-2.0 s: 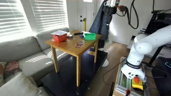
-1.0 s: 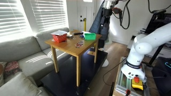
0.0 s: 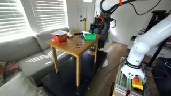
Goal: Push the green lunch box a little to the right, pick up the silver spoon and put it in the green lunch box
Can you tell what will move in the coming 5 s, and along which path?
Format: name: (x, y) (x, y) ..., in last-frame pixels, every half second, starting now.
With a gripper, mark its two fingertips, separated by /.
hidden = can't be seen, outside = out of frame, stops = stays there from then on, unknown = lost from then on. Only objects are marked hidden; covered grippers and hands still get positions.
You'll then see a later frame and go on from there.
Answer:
gripper: (100, 33)/(93, 34) (99, 35)/(91, 35) (97, 39)/(90, 40) (95, 38)/(89, 38) (94, 38)/(87, 38) (93, 37)/(87, 37) (93, 37)/(87, 38) (91, 37)/(84, 38) (89, 37)/(83, 38) (87, 38)/(82, 39) (85, 39)/(84, 39)

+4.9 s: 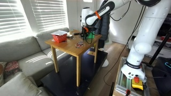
silver spoon: (83, 38) (83, 37) (83, 36) (85, 32) (86, 27) (85, 26) (85, 28) (87, 29) (88, 31) (87, 32) (87, 33)
gripper: (86, 39)/(83, 39) (85, 39)/(84, 39) (84, 36)/(83, 36) (86, 32)/(85, 32) (86, 26)/(86, 26) (85, 25)/(84, 25) (84, 27)/(84, 27) (85, 28)/(85, 28) (86, 30)/(86, 30) (86, 31)/(86, 31) (86, 32)/(86, 32)

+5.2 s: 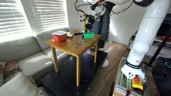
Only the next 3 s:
gripper: (86, 32)/(86, 32) (86, 33)/(86, 33) (87, 34)/(85, 33) (89, 32)/(85, 30) (93, 30)/(87, 28) (96, 28)/(89, 27) (97, 28)/(90, 27)

